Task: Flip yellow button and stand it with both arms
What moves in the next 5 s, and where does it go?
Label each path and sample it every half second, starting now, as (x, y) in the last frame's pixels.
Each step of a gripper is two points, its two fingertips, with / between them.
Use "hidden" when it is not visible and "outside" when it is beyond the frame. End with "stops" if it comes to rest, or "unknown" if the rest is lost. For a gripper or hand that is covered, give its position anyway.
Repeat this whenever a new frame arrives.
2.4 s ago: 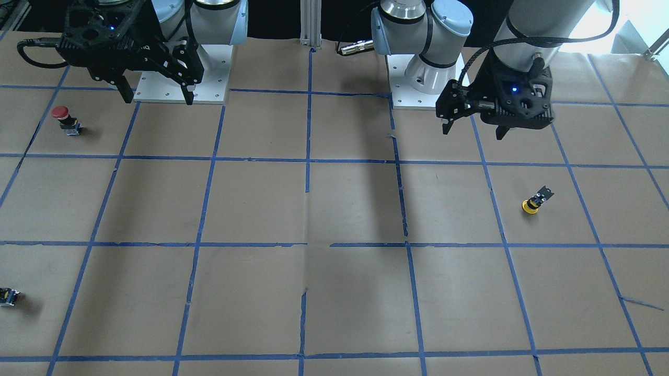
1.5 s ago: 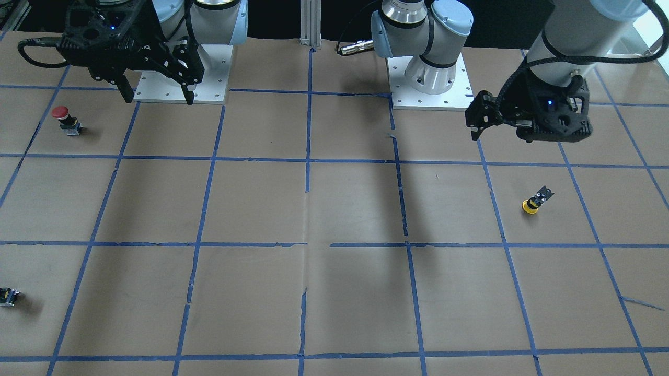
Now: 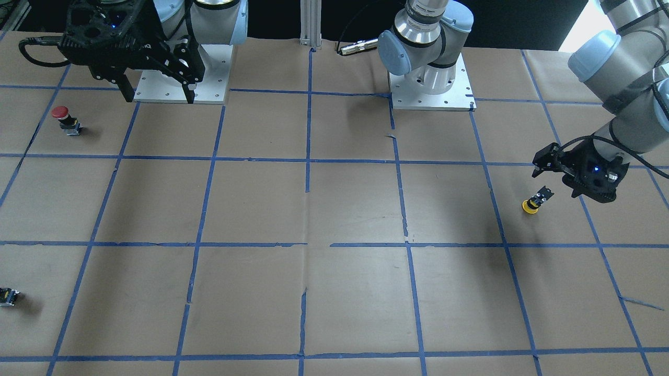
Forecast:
yellow push button: (537, 201) (537, 201) (537, 201) (536, 201) (534, 202) (532, 203) (492, 183) (450, 157) (398, 129) (344, 109) (303, 93)
robot's left gripper: (571, 193)/(535, 175) (569, 199)/(536, 176) (566, 201)/(538, 176) (554, 202)/(529, 178) (546, 199)/(535, 186) (543, 201)/(534, 191) (508, 187)/(500, 175) (461, 158)/(457, 143) (408, 131)/(407, 114) (347, 104)/(347, 85) (310, 96)/(309, 77)

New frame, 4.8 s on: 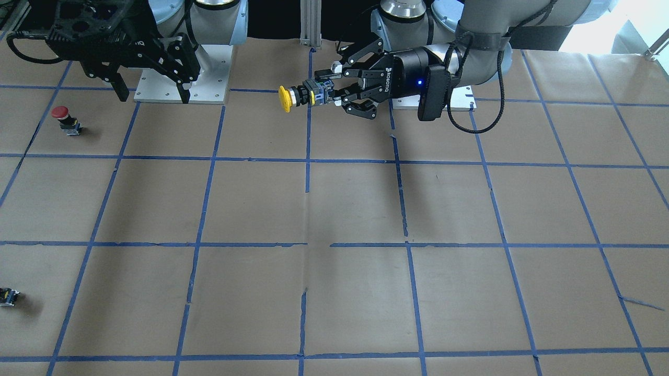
yellow push button: (306, 95) (295, 88) (286, 85) (280, 84) (273, 84) (273, 84) (274, 84) (273, 83) (272, 82) (267, 85) (234, 100)
robot's left gripper: (316, 97)/(316, 78) (304, 92)/(304, 74) (289, 84)/(287, 67) (280, 81)/(279, 63) (281, 85)/(280, 68) (281, 86)/(280, 69) (281, 86)/(280, 69) (281, 86)/(279, 68) (281, 84)/(279, 66) (288, 93)/(286, 44) (308, 97)/(307, 45)
robot's right gripper: (184, 101)/(128, 99) (180, 101)/(132, 101) (213, 69)/(189, 77) (238, 67)/(228, 72) (244, 81)/(236, 75) (249, 82)/(245, 77) (253, 86)/(248, 82) (258, 84)/(255, 82) (258, 84)/(256, 82) (257, 85)/(254, 82) (225, 100)/(219, 97)

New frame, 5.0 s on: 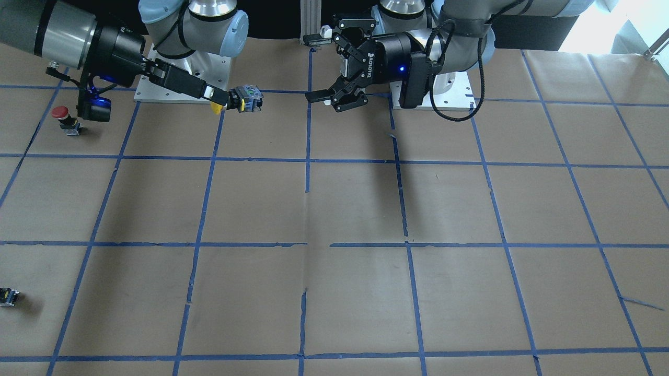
yellow push button: (236, 99) (166, 120) (105, 145) (52, 169) (35, 184) (32, 193) (33, 195) stops
robot's left gripper: (307, 96)/(306, 45) (351, 111)/(354, 62) (388, 124)/(392, 74) (413, 125)/(406, 82) (454, 130)/(425, 101) (501, 142)/(455, 128) (505, 142)/(455, 140) (502, 142)/(451, 138) (488, 136)/(434, 129) (504, 115)/(451, 109) (506, 113)/(453, 107)
robot's right gripper: (227, 100)/(221, 96) (168, 117)/(154, 115) (111, 143)/(92, 145) (58, 163)/(36, 167) (42, 181)/(23, 188) (37, 188)/(18, 196) (39, 185)/(22, 192) (40, 176)/(8, 189) (31, 161)/outside (21, 133)/outside (26, 101)/outside

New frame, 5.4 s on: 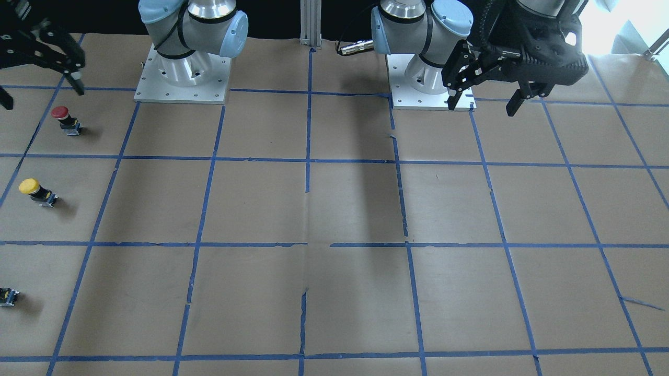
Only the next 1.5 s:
robot's left gripper: (505, 113)/(452, 108) (505, 118)/(453, 112) (493, 119)/(444, 114) (493, 122)/(444, 118)
robot's right gripper: (80, 93)/(16, 106) (193, 91)/(135, 92) (244, 92)/(189, 92) (198, 107)/(142, 101)

